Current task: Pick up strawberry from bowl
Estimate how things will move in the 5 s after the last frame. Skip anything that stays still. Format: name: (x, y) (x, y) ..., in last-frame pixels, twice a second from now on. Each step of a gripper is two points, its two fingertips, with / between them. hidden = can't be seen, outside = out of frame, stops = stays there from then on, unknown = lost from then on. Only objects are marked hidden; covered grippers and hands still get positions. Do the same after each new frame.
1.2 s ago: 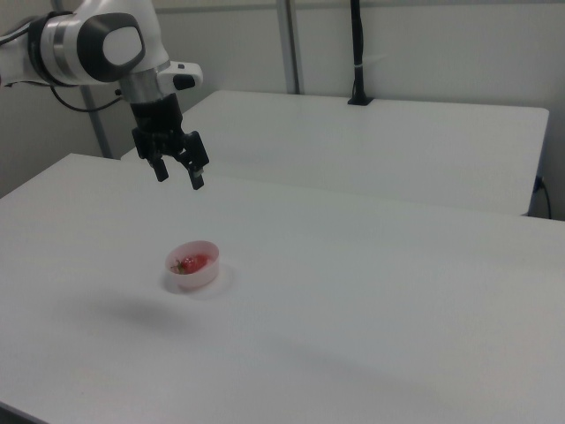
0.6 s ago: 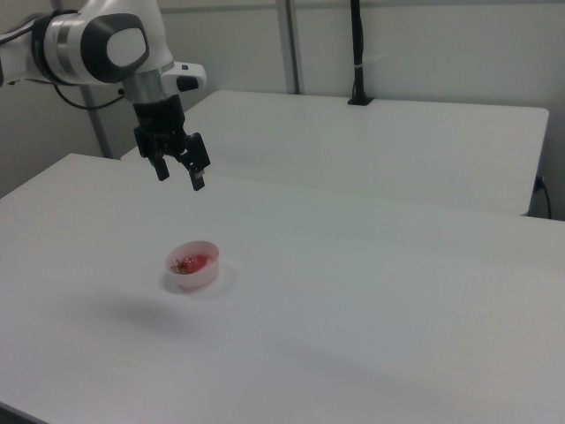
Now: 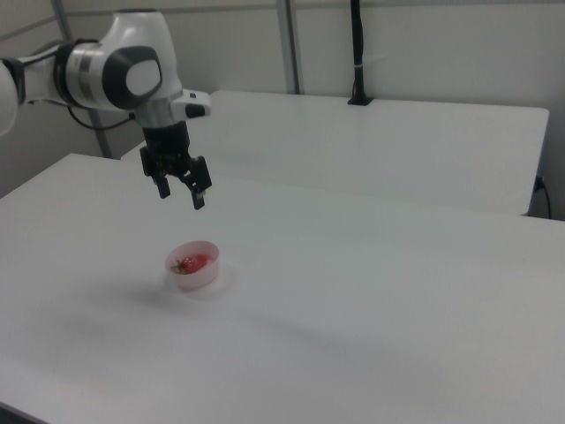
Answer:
red strawberry: (190, 264) (190, 264) (189, 266) (188, 267) (188, 268) (190, 267) (190, 267) (189, 267) (190, 265) (192, 262) (208, 267)
gripper: (199, 207)/(168, 197) (196, 238)/(172, 227) (199, 255)/(179, 244) (199, 272)/(182, 262) (198, 271)/(180, 260) (199, 249)/(178, 237) (198, 236)/(178, 222) (201, 265)/(181, 252) (202, 276)/(183, 264) (199, 276)/(187, 269) (201, 247)/(189, 240)

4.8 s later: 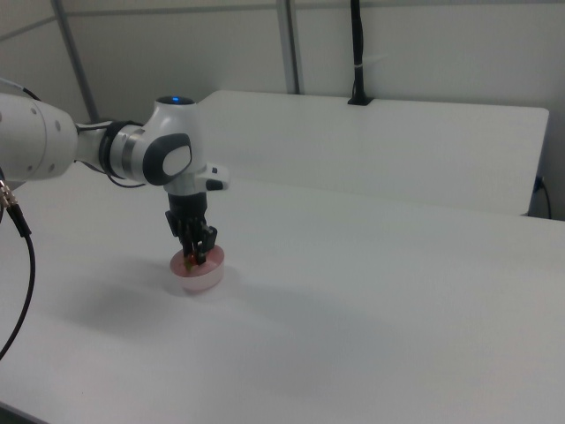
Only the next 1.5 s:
red strawberry: (192, 261) (235, 277) (277, 294) (304, 305)
gripper: (201, 264)/(190, 258) (229, 244)/(215, 237) (287, 272)/(270, 263) (267, 224)/(234, 211)

